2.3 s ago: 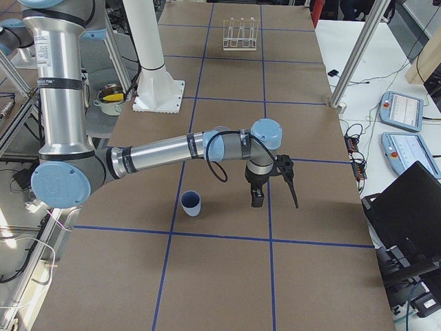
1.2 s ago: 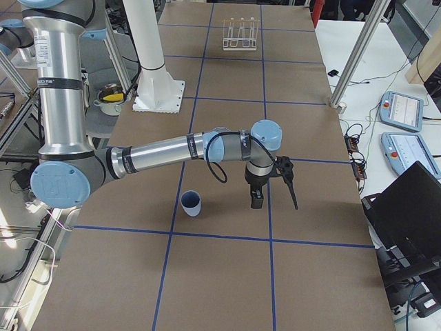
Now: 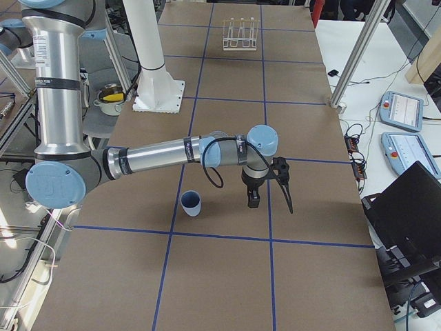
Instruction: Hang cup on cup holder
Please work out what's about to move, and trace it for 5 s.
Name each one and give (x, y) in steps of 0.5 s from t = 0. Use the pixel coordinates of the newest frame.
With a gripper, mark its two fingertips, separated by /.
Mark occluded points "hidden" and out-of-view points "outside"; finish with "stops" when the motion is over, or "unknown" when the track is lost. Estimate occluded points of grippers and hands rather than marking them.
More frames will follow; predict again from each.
robot's left gripper: outside/(248, 0) outside/(247, 1) outside/(247, 0) outside/(247, 0) outside/(247, 0) outside/(247, 0) outside/(247, 0) outside outside outside (262, 2)/(261, 4)
robot's right gripper: (248, 182)/(251, 204) (233, 173)/(237, 195) (210, 177)/(213, 198) (199, 182)/(202, 203) (195, 192)/(198, 212) (192, 198)/(194, 218) (190, 202)/(192, 215) (191, 205)/(191, 206) (204, 188)/(205, 189) (244, 145)/(244, 147) (263, 94)/(263, 95)

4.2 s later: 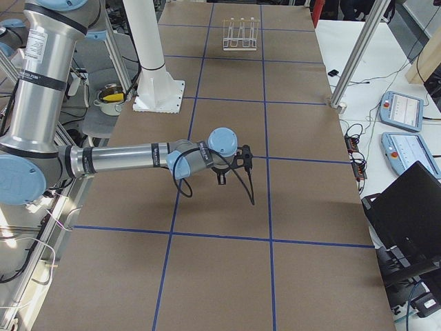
light blue cup: hidden hidden hidden hidden hidden (254, 42) (248, 40) (240, 38) (236, 38) (232, 38) (231, 38)
robot's left gripper: outside outside/(256, 0) (263, 11)/(263, 12) (261, 35)/(262, 33) (259, 49)/(262, 43) (255, 46)/(262, 35) (244, 46)/(252, 31) (242, 42)/(251, 26) (236, 44)/(246, 29) (232, 43)/(242, 28) (228, 44)/(238, 29)
robot's right gripper: (221, 171)/(221, 173) (259, 116)/(259, 117) (262, 80)/(262, 81) (254, 67)/(254, 68) (251, 55)/(250, 56) (253, 52)/(252, 53) (244, 46)/(244, 47) (236, 45)/(235, 46) (233, 44)/(233, 45) (229, 45)/(228, 46) (228, 45)/(228, 46)

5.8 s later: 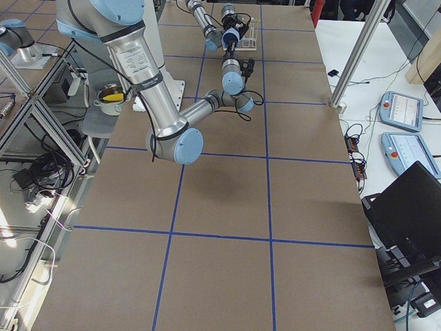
light blue cup: (231, 38) (237, 34) (253, 32) (273, 31) (278, 26) (277, 21) (275, 18) (272, 15) (260, 17) (255, 21) (253, 25)
robot's left gripper: (228, 43)/(235, 32) (231, 41)/(238, 29) (251, 35)/(256, 22) (272, 34)/(276, 26) (274, 28)/(277, 24) (279, 17)/(282, 16) (278, 15)/(280, 15) (272, 11)/(274, 14) (261, 12)/(262, 17) (256, 16)/(257, 21) (252, 19)/(253, 25)
robot's right gripper: (230, 43)/(228, 50) (234, 46)/(231, 63) (248, 73)/(247, 93) (258, 113)/(259, 134) (260, 130)/(262, 151) (267, 148)/(271, 169) (271, 167)/(279, 187) (273, 174)/(282, 194) (272, 177)/(281, 198) (268, 179)/(277, 199) (267, 180)/(276, 200)

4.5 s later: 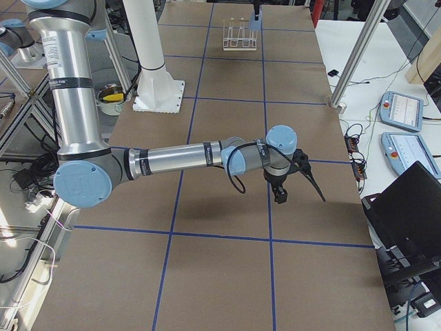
light blue cup: (255, 21) (252, 25) (251, 30) (252, 36) stops
robot's left gripper: (256, 16)/(256, 21) (252, 19)/(252, 25) (251, 22)/(251, 27) (251, 21)/(251, 27) (252, 18)/(252, 25) (255, 8)/(253, 15) outside/(256, 3) outside stops
robot's right gripper: (268, 179)/(277, 199) (267, 180)/(276, 200) (267, 180)/(276, 200) (267, 179)/(276, 199) (268, 178)/(277, 199) (273, 179)/(281, 200) (266, 184)/(274, 206) (260, 189)/(267, 211) (260, 191)/(268, 211) (258, 188)/(266, 209) (258, 187)/(266, 208)

